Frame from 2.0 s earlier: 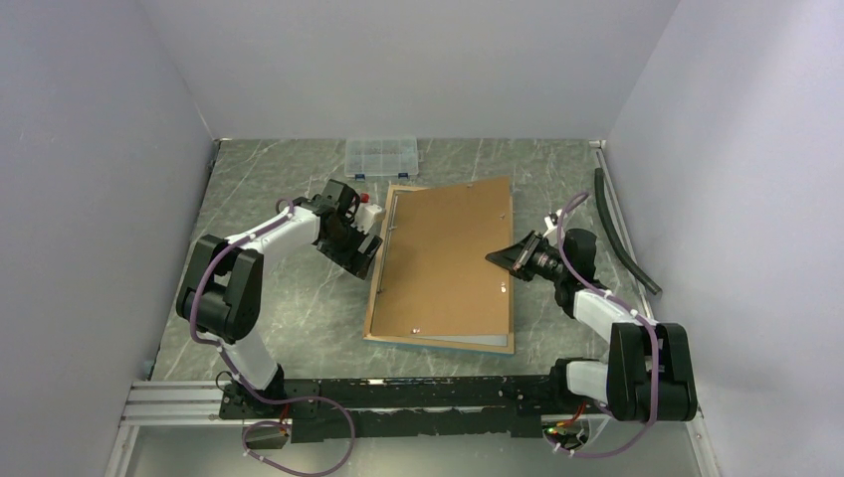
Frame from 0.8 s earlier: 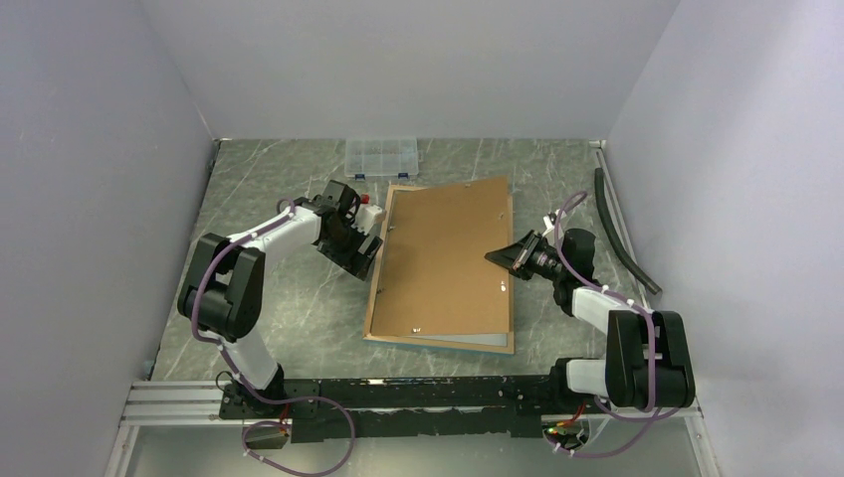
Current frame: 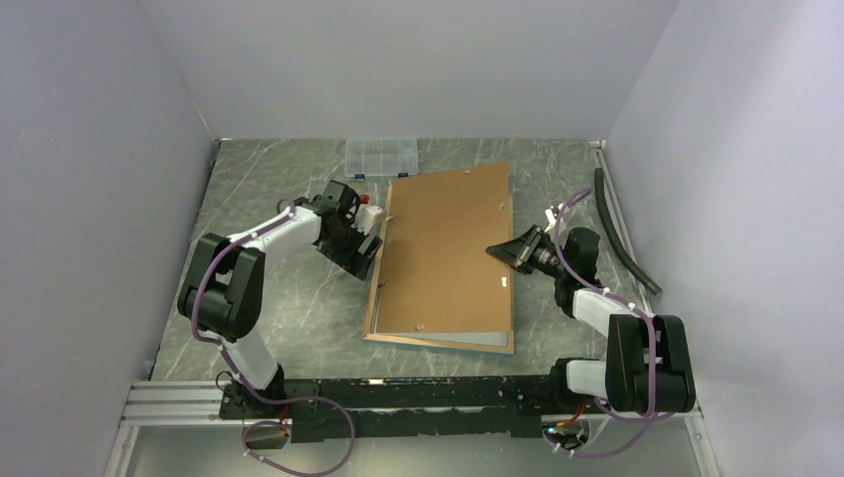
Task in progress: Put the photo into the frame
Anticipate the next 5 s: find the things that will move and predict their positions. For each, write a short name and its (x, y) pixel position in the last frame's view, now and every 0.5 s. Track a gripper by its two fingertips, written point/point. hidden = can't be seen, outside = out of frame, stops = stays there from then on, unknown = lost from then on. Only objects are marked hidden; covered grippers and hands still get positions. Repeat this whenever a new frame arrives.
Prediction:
wooden picture frame: (444, 266) (444, 266) (444, 266) (444, 266) (443, 266) (436, 266) (432, 267) (433, 268) (431, 266) (428, 264) (424, 262)
brown backing board: (447, 252) (448, 257) (448, 258) (449, 259) (448, 261) (440, 260) (433, 263) (433, 268) (431, 266) (428, 263) (424, 261)
robot's left gripper: (342, 262)/(365, 277) (342, 262)/(365, 277) (344, 262)/(367, 278) (343, 262)/(366, 278) (343, 262)/(366, 278) (343, 262)/(364, 277) (341, 263)/(357, 275) (343, 263)/(359, 274) (343, 263)/(358, 274) (340, 262)/(355, 273) (336, 253)/(351, 262)
robot's right gripper: (488, 248)/(489, 249) (489, 254)/(490, 254) (490, 257)/(490, 257) (489, 256)/(489, 256) (488, 257)/(488, 257) (480, 256)/(480, 256) (473, 259)/(474, 261) (467, 272)/(489, 284) (460, 278)/(488, 285) (453, 278)/(488, 280) (447, 274)/(480, 276)

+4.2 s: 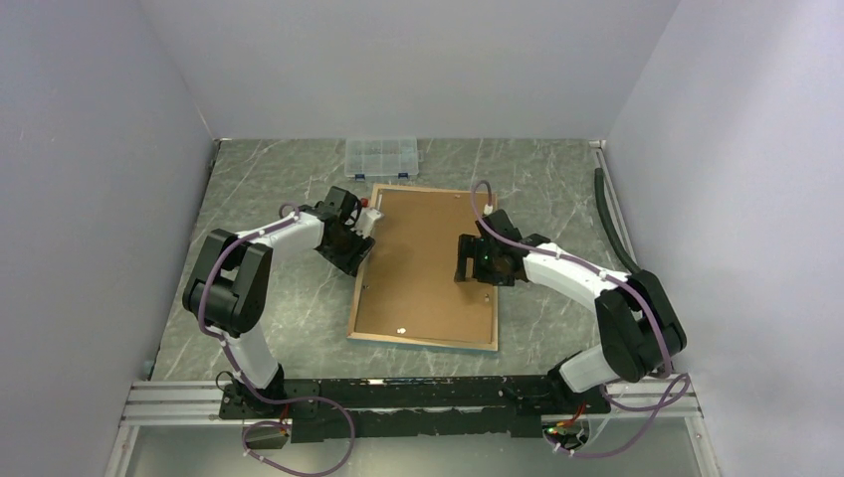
robot's left gripper: (341, 263)/(356, 274) (336, 256)/(351, 266) (336, 251)/(350, 260) (328, 232)/(344, 240) (337, 225)/(352, 233) (338, 228)/(353, 237) (334, 235)/(349, 243) (333, 236)/(348, 244) (330, 248)/(347, 257) (331, 265)/(344, 271) (335, 266)/(347, 271)
robot's right gripper: (456, 278)/(489, 282) (450, 274)/(484, 277) (446, 274)/(479, 274) (444, 271)/(475, 269) (442, 271)/(473, 270) (442, 272)/(475, 274) (448, 271)/(483, 271) (449, 262)/(481, 262) (446, 280)/(472, 281) (402, 283)/(407, 282) (369, 287)/(370, 287)

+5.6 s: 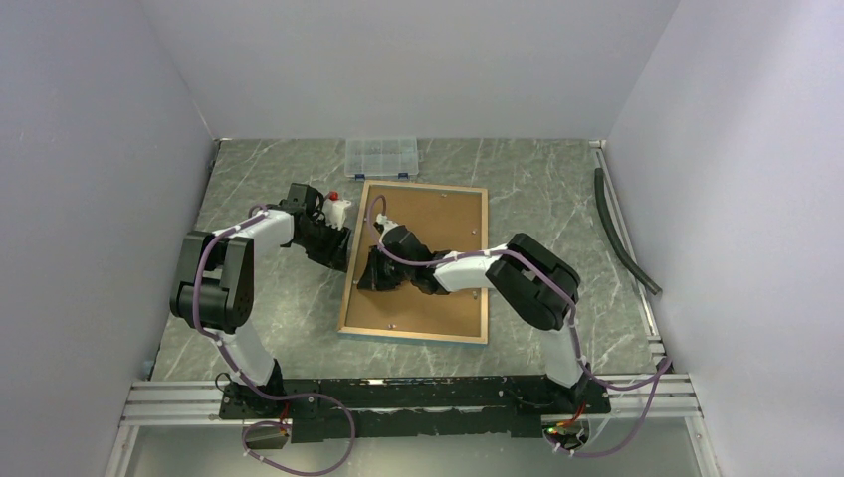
wooden picture frame: (419, 261) (419, 261) (419, 261) (428, 259) (438, 256) (442, 257) (439, 268) (438, 269) (438, 269) (439, 269) (434, 277)
brown backing board: (419, 261) (419, 261) (419, 261) (428, 259) (438, 256) (442, 257) (439, 268) (438, 269) (438, 269) (439, 269) (434, 277)
robot's left gripper: (337, 265)/(347, 270) (337, 265)/(347, 270) (337, 265)/(346, 270) (342, 279)/(351, 288) (366, 296)/(371, 307) (401, 323)/(403, 336) (400, 305)/(407, 331) (325, 215)/(345, 227) (324, 216)/(342, 224) (333, 230)/(346, 240) (323, 285)/(331, 299)
robot's right gripper: (358, 286)/(359, 286) (356, 285)/(356, 285) (370, 262)/(387, 262) (487, 214)/(516, 230) (477, 212)/(502, 230) (452, 193)/(477, 208) (448, 201)/(475, 215) (488, 219)/(518, 238) (492, 293)/(520, 317) (490, 287)/(519, 310) (492, 262)/(522, 281)

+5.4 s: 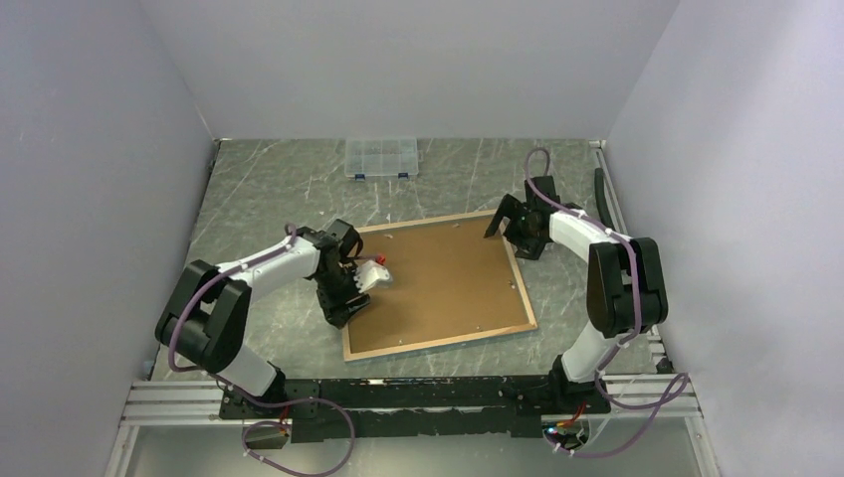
robot's left gripper: (336, 309)/(342, 326) (315, 260)/(329, 273) (330, 271)/(340, 274) (335, 273)/(340, 274) (336, 273)/(340, 274) (338, 274)/(339, 274) (338, 274)/(339, 274) (333, 272)/(334, 273) (324, 276)/(326, 277) (339, 297)/(340, 299) (358, 323)/(361, 330)
robot's right gripper: (486, 236)/(515, 254) (491, 218)/(519, 236) (397, 256)/(419, 261) (353, 268)/(365, 270) (346, 270)/(356, 272) (340, 269)/(351, 272) (337, 269)/(347, 272) (341, 261)/(354, 264) (452, 191)/(478, 206) (492, 232)/(518, 253) (480, 204)/(505, 222)

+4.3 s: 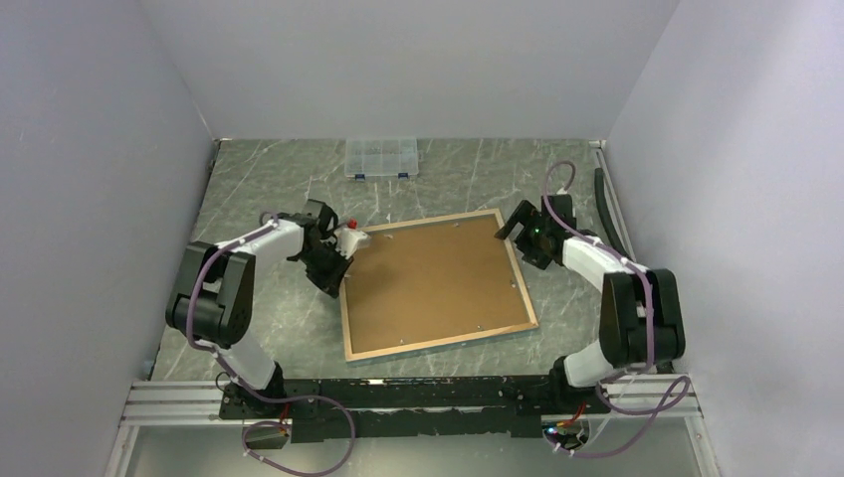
wooden picture frame: (430, 282) (422, 280) (415, 278) (409, 277) (411, 278) (420, 279) (433, 280) (442, 281) stops
brown backing board: (430, 282) (422, 280) (415, 278) (409, 277) (411, 278) (420, 279) (433, 280) (442, 281) stops
robot's left gripper: (335, 294)/(337, 295) (355, 318)/(357, 321) (367, 310)/(375, 331) (314, 237)/(331, 250) (302, 244)/(317, 250) (321, 264)/(333, 272) (336, 286)/(347, 296) (346, 270)/(358, 276) (354, 281)/(360, 284) stops
robot's right gripper: (496, 235)/(523, 256) (484, 208)/(509, 227) (447, 194)/(472, 210) (493, 189)/(521, 210) (477, 286)/(503, 308) (478, 263)/(501, 287) (502, 236)/(528, 260) (432, 250)/(451, 261) (382, 281)/(398, 291) (371, 277)/(384, 286) (369, 276)/(380, 284)

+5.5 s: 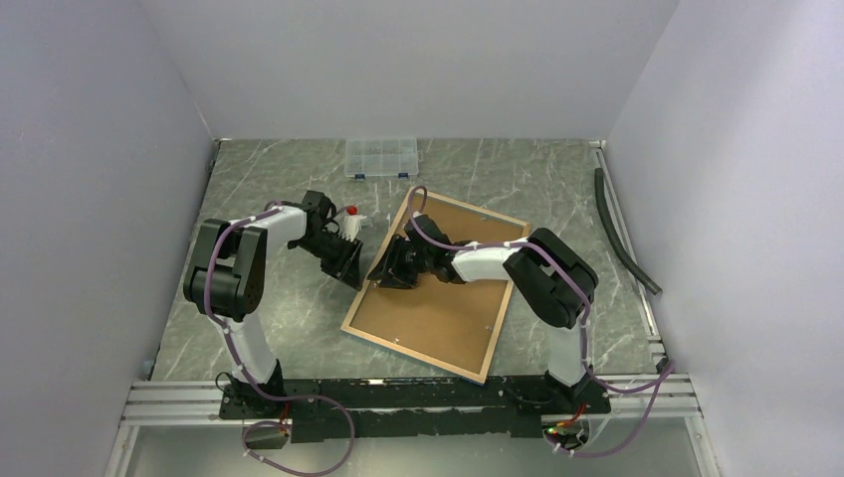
robot's left gripper: (357, 286)/(361, 288) (357, 286)/(361, 288) (357, 286)/(361, 288) (357, 286)/(361, 288) (358, 287)/(360, 288) (355, 286)/(355, 287) (355, 288)/(355, 288) (356, 288)/(356, 288) (356, 287)/(356, 287) (345, 274)/(350, 276) (351, 289)/(354, 290)

